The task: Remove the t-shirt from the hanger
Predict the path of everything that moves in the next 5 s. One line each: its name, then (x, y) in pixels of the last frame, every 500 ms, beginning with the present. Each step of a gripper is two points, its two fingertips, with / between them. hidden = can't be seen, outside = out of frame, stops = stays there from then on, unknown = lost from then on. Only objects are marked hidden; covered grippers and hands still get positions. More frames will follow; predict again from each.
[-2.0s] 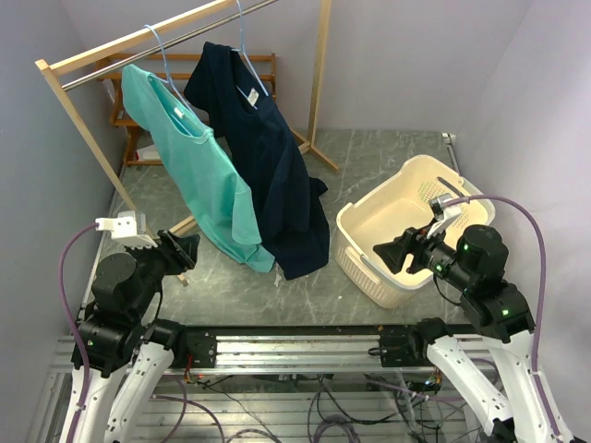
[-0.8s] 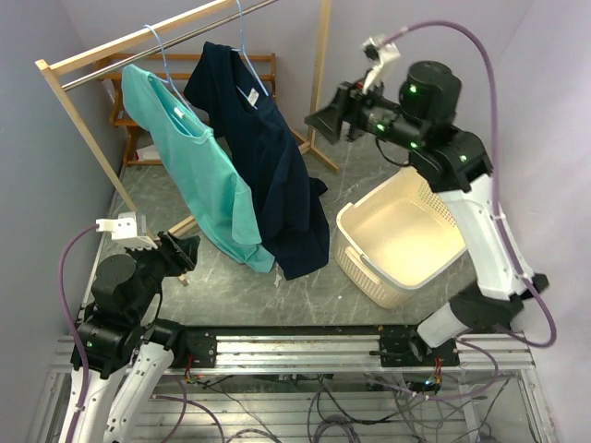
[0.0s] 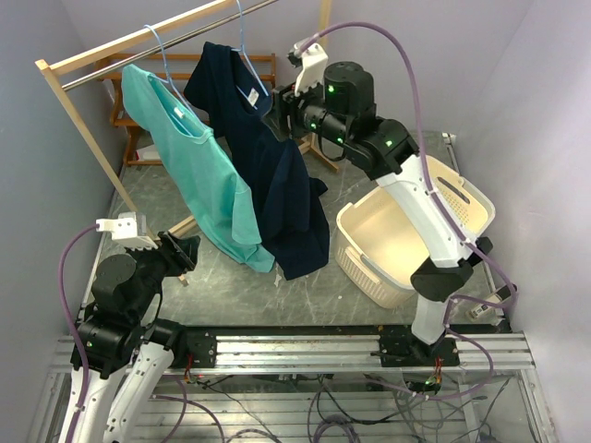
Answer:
navy t-shirt: (268, 166) (266, 166) (266, 161) (268, 146) (314, 206) (334, 276) (326, 295) (296, 295) (275, 291) stops
teal t-shirt: (199, 171) (199, 171) (199, 171) (199, 171) (198, 171) (196, 181) stops
light blue hanger: (243, 69) (239, 69) (242, 62) (256, 51) (298, 144) (327, 247) (313, 273) (281, 269) (255, 262) (249, 257) (246, 256)
robot's left gripper: (176, 239)/(197, 237) (176, 239)/(195, 237) (153, 234)/(181, 238) (144, 227)/(177, 239) (164, 212)/(194, 241) (203, 211)/(220, 252) (220, 237)/(228, 278) (232, 224)/(239, 260) (240, 222)/(245, 252) (245, 243)/(245, 243) (239, 249)/(239, 249)
robot's right gripper: (263, 119)/(281, 109) (270, 114)/(272, 114) (272, 105)/(273, 104) (289, 95)/(291, 94) (357, 173)/(359, 172) (401, 289)/(401, 287) (389, 297)/(389, 296) (354, 284)/(353, 283) (328, 270)/(328, 268) (324, 265)/(324, 264) (344, 284)/(343, 269)

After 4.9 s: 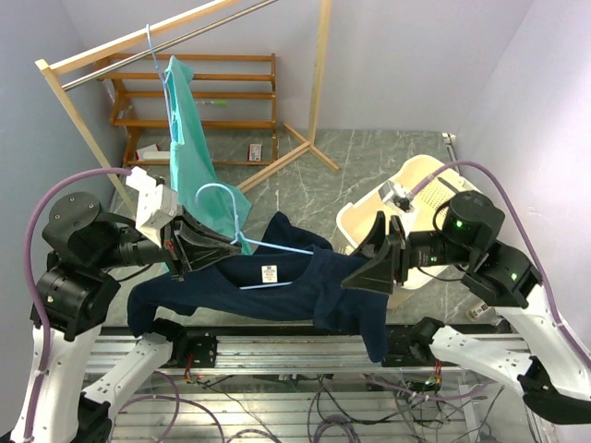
navy t-shirt: (271, 288) (279, 288) (295, 284) (300, 283) (264, 297) (263, 299) (263, 299) (263, 299) (263, 298) (262, 292) (265, 291)
teal t-shirt: (198, 183) (198, 183) (198, 183) (198, 183) (198, 183) (198, 183) (198, 183) (198, 183) (198, 182) (200, 176) (201, 171)
light blue hanger: (246, 257) (249, 256) (251, 250) (260, 242) (266, 239) (268, 245) (270, 250) (270, 248) (270, 241) (287, 223) (325, 176)
robot's left gripper: (240, 248)/(240, 248) (237, 252)/(237, 252) (236, 246)/(236, 246) (236, 237)/(236, 237) (249, 236)/(249, 236) (251, 239)/(251, 239) (251, 239)/(251, 239) (250, 240)/(250, 240) (252, 234)/(252, 234) (248, 206)/(254, 223) (187, 223)/(204, 233)
robot's right gripper: (341, 281)/(339, 266) (365, 265)/(365, 264) (392, 259)/(393, 259) (406, 256)/(407, 256) (381, 262)/(387, 242) (316, 227)/(321, 210) (328, 247)/(330, 228) (330, 235)/(333, 216) (326, 246)/(327, 227) (329, 229)/(329, 227) (370, 201)/(371, 200)

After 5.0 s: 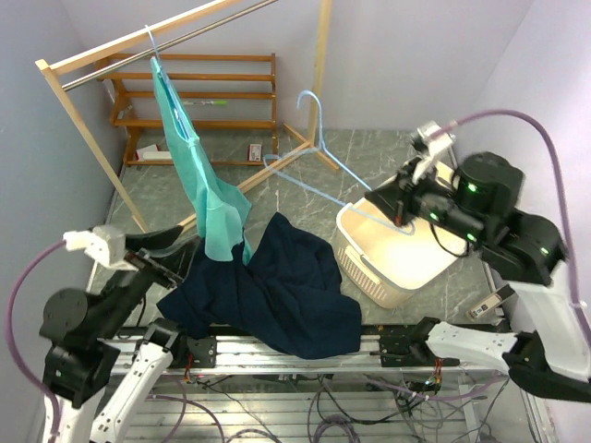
navy t-shirt: (265, 291) (265, 291) (265, 291) (265, 291) (265, 291) (262, 287) (258, 281) (344, 153) (423, 197) (421, 223) (428, 174)
light blue hanger: (328, 173) (266, 84) (253, 60) (262, 71) stops
robot's left gripper: (180, 226)/(197, 235) (146, 247)/(161, 248) (148, 251)/(159, 249) stops
robot's right gripper: (365, 193)/(366, 192) (294, 107)/(295, 107) (278, 83)/(280, 82) (277, 154)/(300, 139) (259, 307)/(277, 280) (260, 324)/(281, 298) (269, 282)/(270, 281) (371, 114)/(372, 114) (487, 107)/(489, 108) (420, 156)/(422, 157) (466, 87)/(467, 87)

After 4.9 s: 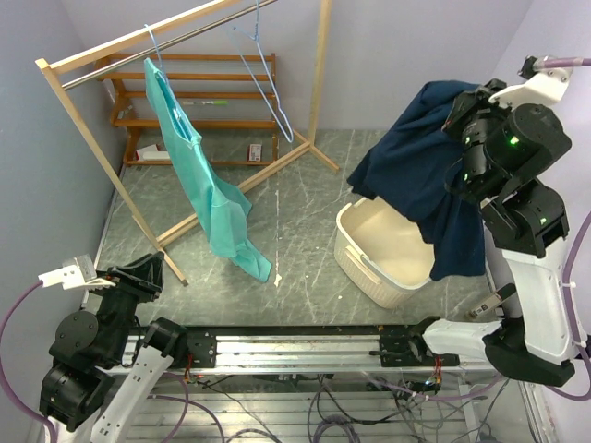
navy t-shirt: (429, 174) (418, 175) (415, 210) (419, 226) (421, 228) (412, 231) (399, 240) (395, 243) stops
robot's right gripper: (461, 92)/(463, 93) (451, 100)/(453, 100) (431, 200)/(432, 201) (494, 203)/(495, 204) (510, 217)/(512, 217) (481, 200)/(483, 201) (390, 192)/(408, 193) (266, 188)/(282, 172) (206, 151)/(234, 133) (194, 153)/(211, 142) (201, 152)/(211, 146)

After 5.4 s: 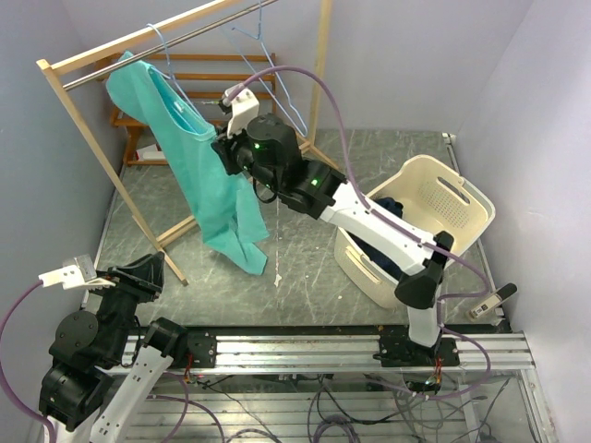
teal t-shirt: (198, 164) (223, 155) (263, 203) (292, 278) (292, 296) (285, 297) (278, 296) (280, 302) (290, 308) (278, 336) (274, 344)
light blue hanger: (176, 94) (203, 73) (239, 142) (265, 246) (265, 271) (259, 272) (247, 271) (231, 272) (218, 268) (251, 266) (260, 273)
robot's left gripper: (150, 255)/(160, 252) (149, 255)/(161, 252) (157, 251)/(176, 251) (197, 237)/(214, 265) (237, 252)/(243, 279) (245, 268)/(245, 268) (228, 269)/(228, 269) (212, 276)/(212, 276) (197, 284)/(197, 284) (235, 264)/(235, 264) (245, 277)/(245, 277)
robot's right gripper: (214, 144)/(215, 143) (240, 109)/(241, 108) (292, 176)/(293, 175) (331, 276)/(331, 274) (339, 286)/(339, 284) (328, 282)/(329, 280) (355, 298)/(356, 276) (380, 261)/(381, 260) (434, 249)/(435, 249) (368, 279)/(371, 266) (313, 241)/(318, 219)

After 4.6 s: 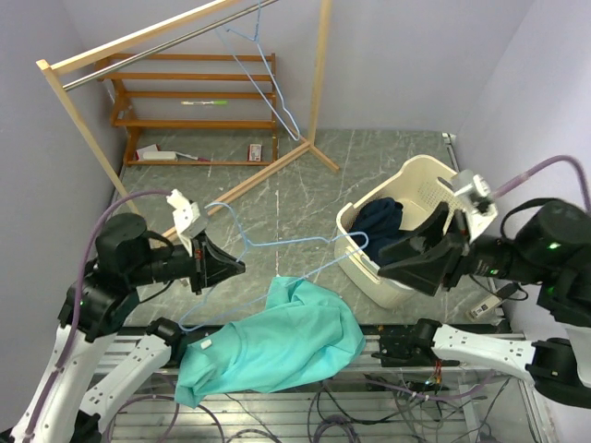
teal t-shirt: (274, 344) (274, 344) (274, 344) (274, 344) (274, 344) (274, 344) (274, 344) (274, 344) (274, 344) (273, 344) (257, 333)
light blue hanger: (260, 266) (260, 274) (259, 276) (272, 230) (269, 142) (231, 90) (225, 85) stops
robot's left gripper: (244, 269)/(244, 269) (244, 278)/(244, 278) (241, 279)/(241, 279) (202, 247)/(213, 258) (162, 252)/(172, 252) stops
robot's right gripper: (376, 268)/(377, 251) (302, 249)/(307, 227) (311, 273)/(312, 255) (328, 234)/(329, 233) (294, 166)/(295, 165) (242, 103)/(244, 103) (238, 129)/(249, 125) (288, 220)/(307, 206) (299, 338)/(320, 311) (284, 347)/(305, 321) (283, 302)/(284, 300)

